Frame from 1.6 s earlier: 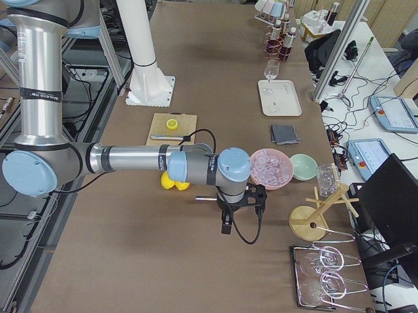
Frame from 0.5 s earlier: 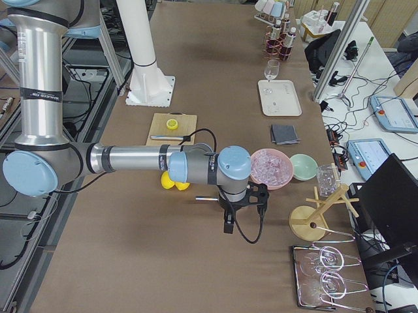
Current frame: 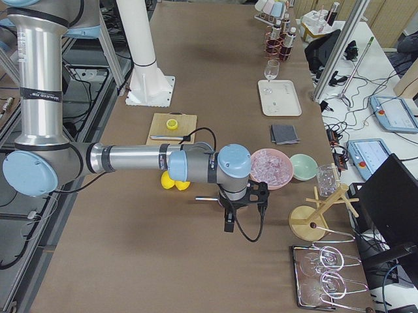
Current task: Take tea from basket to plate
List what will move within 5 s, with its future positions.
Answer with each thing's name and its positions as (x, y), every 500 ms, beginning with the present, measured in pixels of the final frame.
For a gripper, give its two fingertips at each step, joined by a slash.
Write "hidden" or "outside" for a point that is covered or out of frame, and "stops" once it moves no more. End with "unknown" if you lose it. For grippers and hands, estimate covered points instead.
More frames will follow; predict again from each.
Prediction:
robot's left gripper: outside outside outside outside outside (282, 1)/(295, 3) (279, 6)/(291, 8) (281, 10)/(288, 11) (281, 10)/(288, 11) (283, 9)/(288, 9) (285, 7)/(288, 7)

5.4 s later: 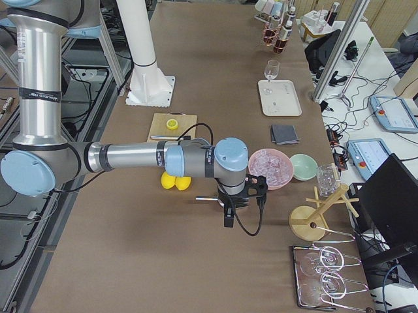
copper wire basket: (276, 32) (258, 26) (245, 24) (237, 30) (230, 40) (222, 52) (222, 61) (226, 68) (230, 74) (228, 76) (226, 78)
tea bottle with white cap: (283, 38) (265, 33) (252, 31) (245, 36) (238, 45) (231, 58) (231, 67) (235, 72) (240, 77) (238, 80) (236, 82)
tea bottle with white cap: (271, 29) (254, 22) (241, 20) (233, 24) (226, 33) (218, 46) (217, 56) (220, 64) (223, 72) (221, 74) (219, 75)
tea bottle with white cap: (287, 23) (270, 18) (257, 17) (250, 22) (243, 31) (236, 44) (235, 52) (236, 56) (237, 60) (235, 62) (232, 65)
robot's left gripper: outside outside outside outside (245, 2)/(249, 1) (237, 20)/(241, 18) (233, 26)/(237, 25) (230, 34)/(233, 32) (229, 40)/(233, 38) stops

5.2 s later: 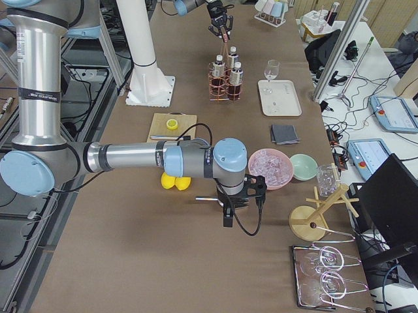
copper wire basket: (225, 79) (221, 79) (217, 80) stops
tea bottle with white cap: (235, 83) (231, 84) (227, 85) (224, 86) (226, 86) stops
tea bottle with white cap: (218, 76) (214, 75) (210, 75) (208, 75) (209, 76) stops
tea bottle with white cap: (231, 66) (227, 67) (223, 67) stops
robot's right gripper: (230, 199)/(229, 223) (230, 199)/(229, 223) (230, 199)/(229, 223) (230, 199)/(229, 223) (230, 199)/(229, 223) (230, 199)/(229, 223) (233, 195)/(232, 218) (240, 167)/(238, 188) (256, 123)/(251, 140) (253, 97)/(246, 113) (254, 84)/(248, 98)

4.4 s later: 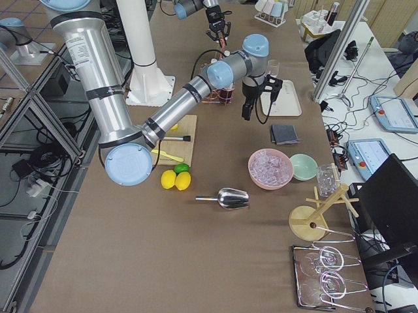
robot's right gripper: (253, 100)/(247, 115) (254, 85)/(247, 99) (257, 78)/(251, 90) (250, 69)/(245, 79) (243, 67)/(238, 76) (239, 69)/(235, 77) (236, 73)/(234, 78) (235, 72)/(233, 77) (234, 71)/(232, 76) (233, 71)/(231, 74) (228, 65)/(227, 69)

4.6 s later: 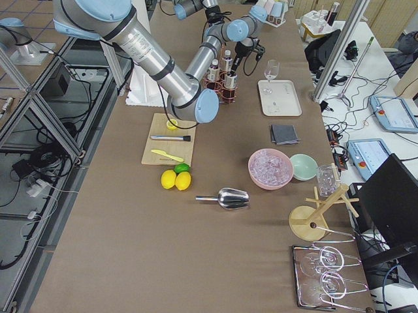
copper wire basket: (220, 82) (220, 82) (220, 82) (220, 81) (221, 81) (222, 80) (223, 76) (225, 67) (228, 57) (235, 45) (238, 39)
tea bottle with white cap: (229, 85) (231, 79) (234, 74) (236, 68) (247, 75) (258, 82) (267, 88) (275, 92) (281, 96) stops
tea bottle with white cap: (213, 78) (213, 78) (213, 78) (213, 78) (214, 77) (215, 76) (216, 72) (217, 63) (220, 53) (232, 40) (235, 35)
tea bottle with white cap: (225, 68) (225, 69) (225, 69) (225, 69) (227, 69) (228, 68) (230, 66) (233, 59) (239, 51) (252, 37) (255, 34)
robot's left gripper: (222, 49)/(226, 47) (222, 49)/(226, 47) (222, 49)/(226, 47) (221, 49)/(225, 47) (221, 48)/(225, 47) (222, 47)/(226, 45) (226, 42)/(230, 40) (228, 33)/(232, 31) (232, 26)/(235, 24) (240, 12)/(242, 11) (246, 1)/(248, 0)
robot's right gripper: (233, 71)/(231, 74) (227, 64)/(226, 67) (227, 53)/(225, 57) (235, 50)/(233, 54) (248, 57)/(247, 60) (263, 66)/(262, 70) (273, 74)/(272, 78) (280, 78)/(279, 82) (285, 80)/(285, 84) (286, 79)/(286, 83) (286, 76)/(286, 83)

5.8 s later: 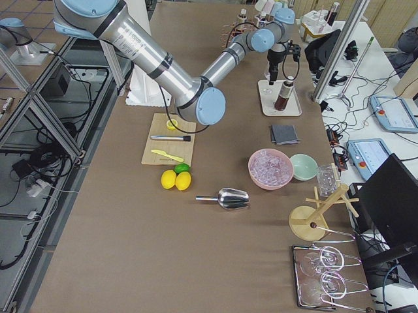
copper wire basket: (242, 30) (254, 26) (266, 22) (270, 23) (273, 24) (275, 27) (274, 32) (273, 34) (274, 36) (275, 38) (276, 41)
tea bottle with white cap: (240, 26) (251, 22) (262, 18) (265, 20) (268, 21) (269, 25) (268, 30) (266, 32) (268, 34) (269, 36) (270, 38)
tea bottle with white cap: (259, 28) (268, 22) (277, 17) (277, 17) (277, 18) (278, 21) (276, 25) (274, 27) (275, 29) (277, 30) (278, 32)
robot's left gripper: outside outside outside outside outside outside outside (280, 2)/(283, 0) (278, 5)/(282, 4) (278, 6)/(282, 4) (276, 5)/(285, 2)
robot's right gripper: (269, 74)/(270, 86) (257, 101)/(258, 115) (247, 137)/(247, 154) (237, 155)/(238, 174) (233, 166)/(233, 185) (227, 175)/(228, 196) (223, 186)/(224, 207) (222, 196)/(224, 218) (221, 201)/(225, 224) stops

